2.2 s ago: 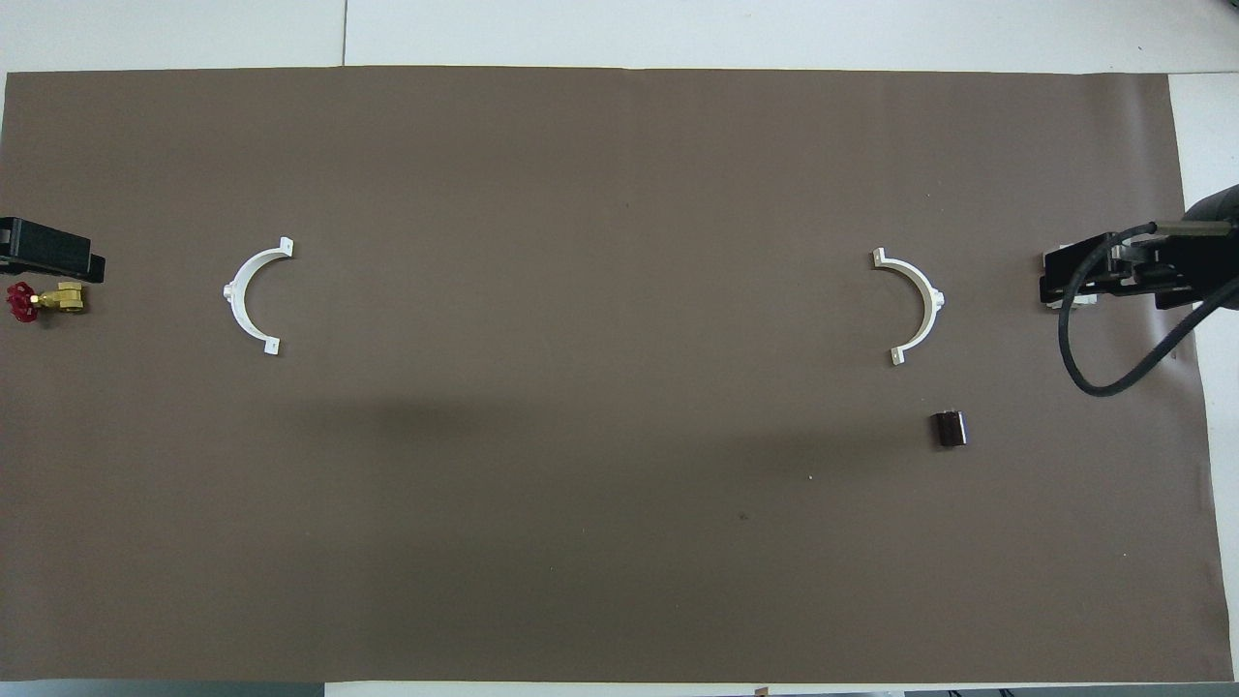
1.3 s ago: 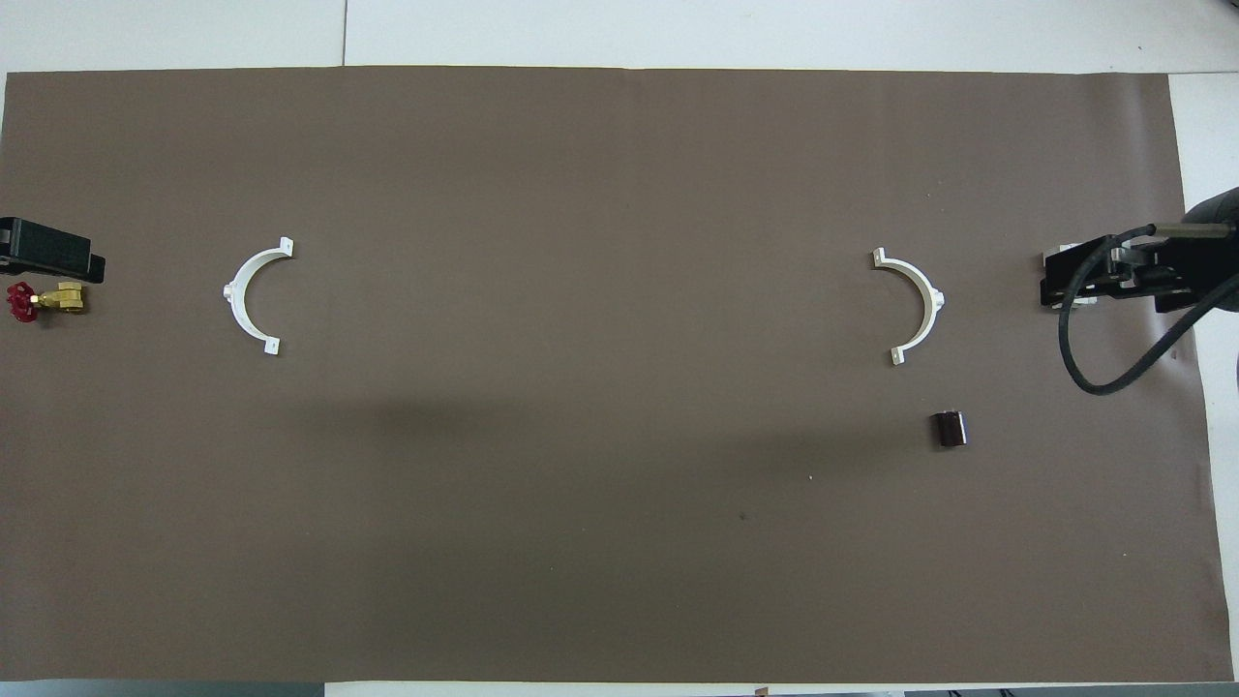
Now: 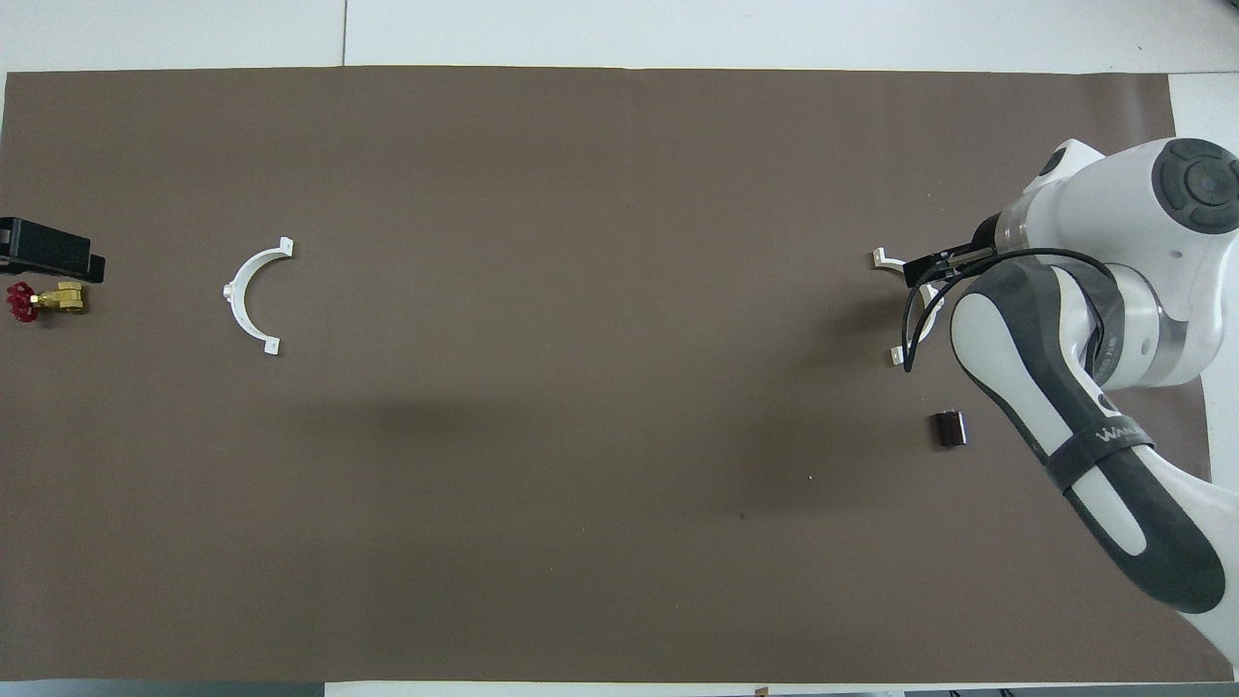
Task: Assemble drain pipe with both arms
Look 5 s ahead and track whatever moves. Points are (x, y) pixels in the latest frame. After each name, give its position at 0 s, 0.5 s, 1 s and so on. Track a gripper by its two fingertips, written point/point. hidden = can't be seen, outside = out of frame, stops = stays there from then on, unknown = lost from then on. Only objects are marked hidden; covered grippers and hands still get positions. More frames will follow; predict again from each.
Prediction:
white half-ring pipe clamp: (257, 296) (257, 296) (257, 296) (257, 296) (257, 296) (257, 296) (257, 296) (257, 296) (257, 294) (255, 281) (290, 258)
white half-ring pipe clamp: (910, 306) (910, 306) (910, 306) (910, 306) (907, 308) (821, 307) (719, 305) (658, 311) (655, 323) stops
robot's left gripper: (89, 268)/outside (89, 268)/outside (85, 280)/outside (88, 274)/outside (152, 264)/(60, 264) (217, 263)/(139, 262) (228, 269)/(156, 264) (253, 276)/(186, 270) (255, 290)/(199, 287) (235, 275)/(220, 274) (247, 255)/(232, 255)
robot's right gripper: (983, 260)/(913, 276) (980, 268)/(919, 286) (957, 273)/(904, 289) (946, 284)/(908, 296) (939, 291)/(912, 299) (926, 282)/(911, 285) (735, 285)/(719, 284) (683, 318)/(668, 317) (684, 322)/(669, 323) (679, 324)/(665, 325) (711, 306)/(652, 308)

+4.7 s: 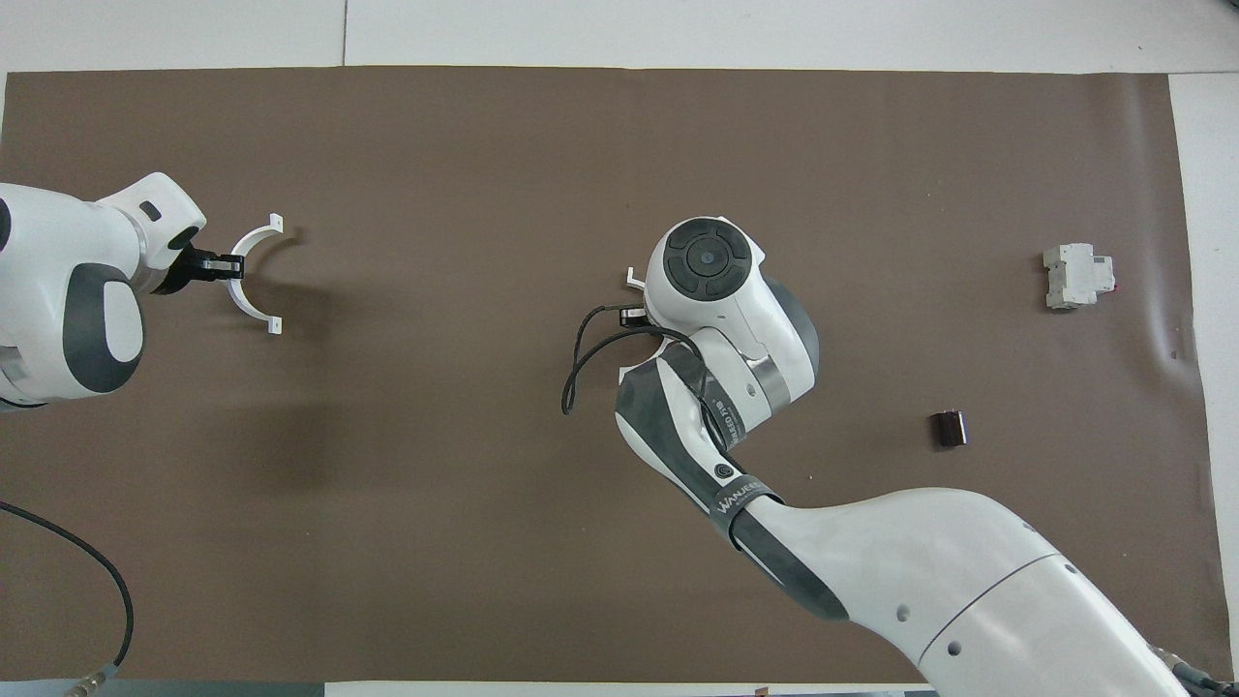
white half-ring pipe clamp: (252, 273) (318, 248) (465, 261) (514, 277) (561, 293) (577, 306) (588, 316) (602, 323) stops
robot's left gripper: (231, 268)/(216, 268) (300, 242)/(283, 241) (444, 250)/(428, 249) (519, 273)/(504, 271) (552, 282)/(537, 280) (567, 299)/(552, 296) (573, 307)/(559, 304) (581, 317)/(567, 314) (581, 316)/(567, 312) (583, 312)/(569, 308) (593, 308)/(556, 301)
robot's right gripper: (684, 323)/(660, 324) (774, 273)/(696, 269) (1032, 267)/(931, 264) (1095, 305)/(988, 304) (1128, 300)/(1021, 298) stops

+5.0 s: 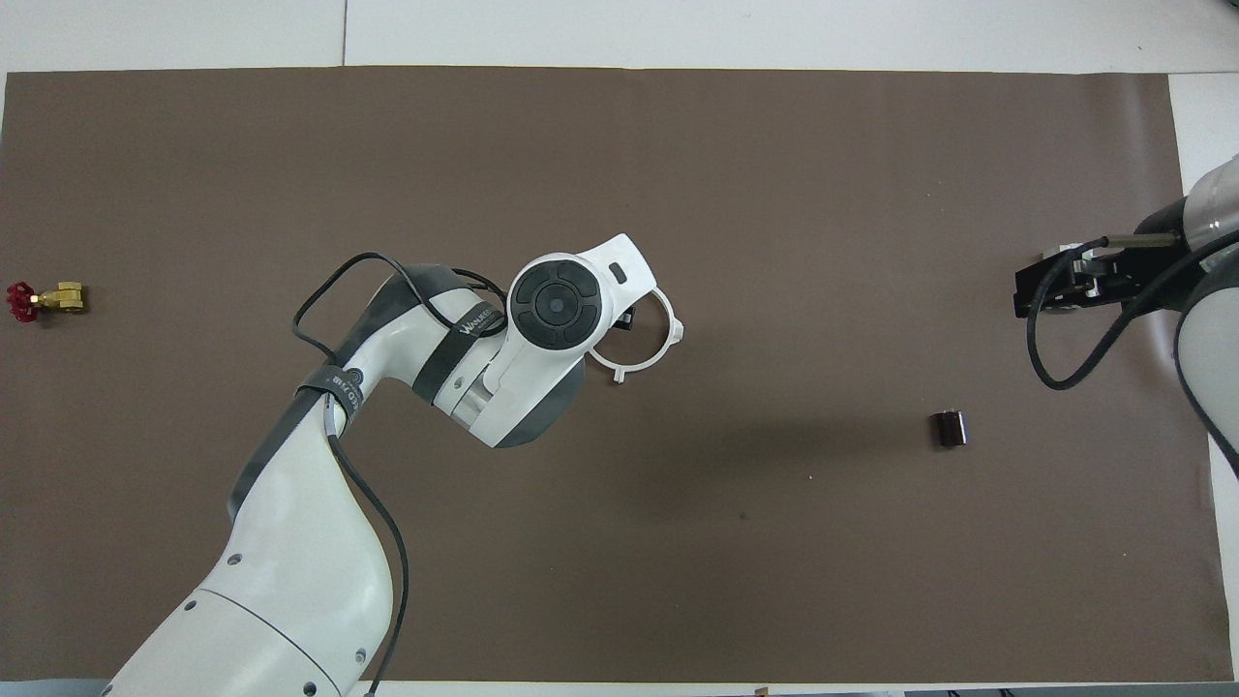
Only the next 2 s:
robot's left gripper: (595, 308)/(554, 299) (597, 302)/(530, 289) (457, 268)/(379, 270) (281, 262)/(195, 270) (146, 269)/(43, 276)

